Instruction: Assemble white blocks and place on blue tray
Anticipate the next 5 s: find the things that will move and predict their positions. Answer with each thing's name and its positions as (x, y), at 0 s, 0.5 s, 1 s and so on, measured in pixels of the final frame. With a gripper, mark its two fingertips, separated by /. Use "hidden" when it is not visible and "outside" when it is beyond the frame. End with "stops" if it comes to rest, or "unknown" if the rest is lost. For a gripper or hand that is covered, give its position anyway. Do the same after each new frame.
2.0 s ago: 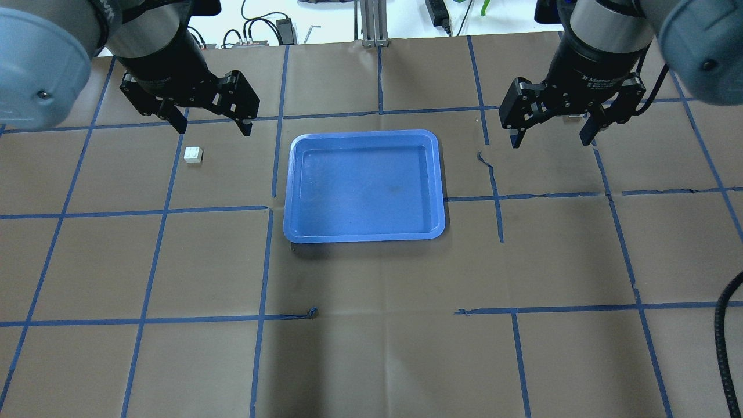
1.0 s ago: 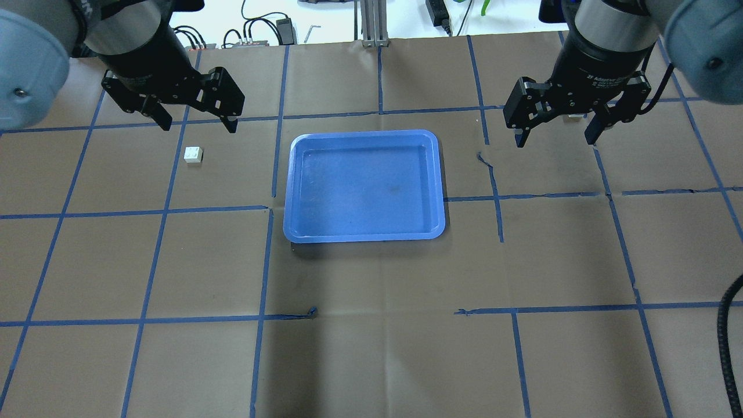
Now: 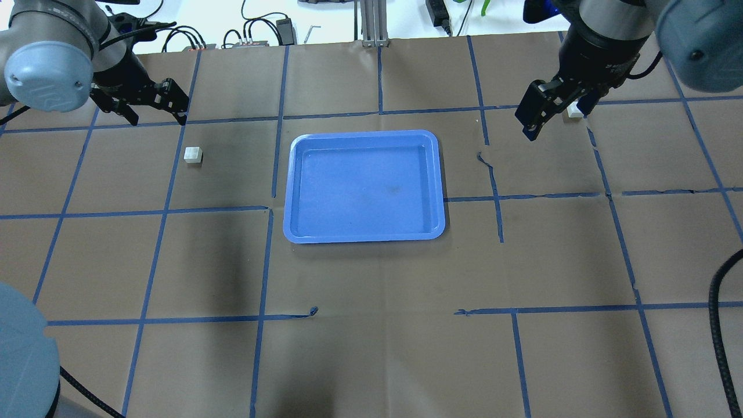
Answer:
white block: (193, 154) (193, 154) (193, 154) (194, 153) (196, 151) (248, 158) (313, 178) (342, 190) hidden hidden (355, 197)
white block: (576, 109) (576, 109) (576, 109) (576, 109) (576, 109) (576, 109) (576, 109) (576, 110) (576, 112) (579, 109) (586, 94)
robot's left gripper: (136, 120)/(181, 119) (167, 132)/(205, 133) (178, 148)/(213, 149) (183, 154)/(202, 154) (185, 150)/(199, 150) (240, 152)/(254, 156) (313, 173)/(325, 181) (344, 182)/(352, 195) (355, 180)/(356, 194) (356, 189)/(357, 203) (355, 180)/(356, 209)
robot's right gripper: (530, 135)/(579, 113) (578, 116)/(599, 76) (642, 66)/(637, 25) (637, 82)/(626, 48) (616, 110)/(603, 79) (601, 121)/(591, 91) (594, 127)/(584, 97) (588, 125)/(580, 98) (583, 121)/(577, 104) (582, 116)/(579, 105) (594, 97)/(591, 85)

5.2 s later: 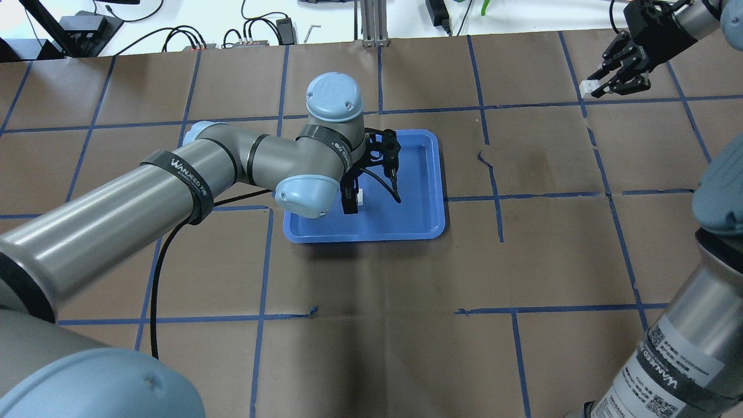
white block: (589, 88) (544, 112) (479, 129) (429, 151) (390, 178) (379, 187) (371, 193) stops
robot's left gripper: (349, 169)/(352, 206) (302, 154)/(308, 196) (241, 161)/(256, 207) (195, 143)/(246, 164) (182, 119)/(244, 118) (184, 112)/(245, 109) (183, 111)/(245, 108) (181, 110)/(243, 107) stops
robot's right gripper: (592, 96)/(589, 84) (550, 122)/(547, 109) (479, 138)/(478, 124) (419, 154)/(422, 141) (389, 186)/(392, 172) (374, 200)/(376, 186) (373, 201)/(375, 187) stops

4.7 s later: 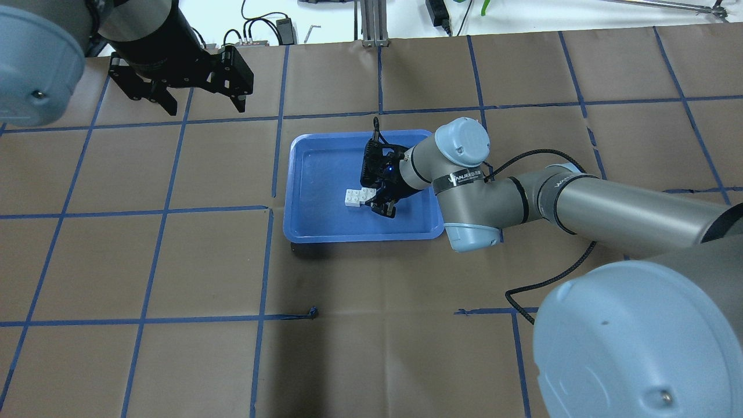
robot's right gripper: (369, 203)/(371, 189) (369, 204)/(371, 190) (366, 206)/(369, 192) (364, 208)/(366, 194) (363, 208)/(366, 194) (363, 207)/(365, 193) (363, 208)/(366, 191) (364, 211)/(369, 182) (375, 201)/(387, 165) (407, 203)/(427, 171) (438, 211)/(468, 185)

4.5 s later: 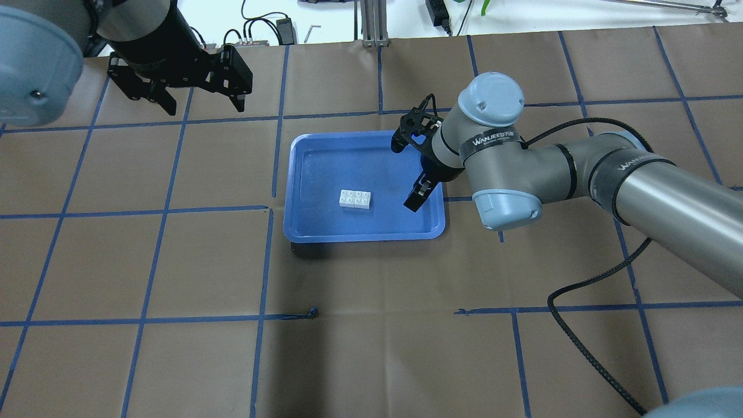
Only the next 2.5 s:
robot's right gripper: (409, 204)/(430, 173) (440, 209)/(471, 185) (466, 193)/(511, 177) (490, 170)/(542, 159) (509, 158)/(565, 150) (513, 158)/(571, 152)

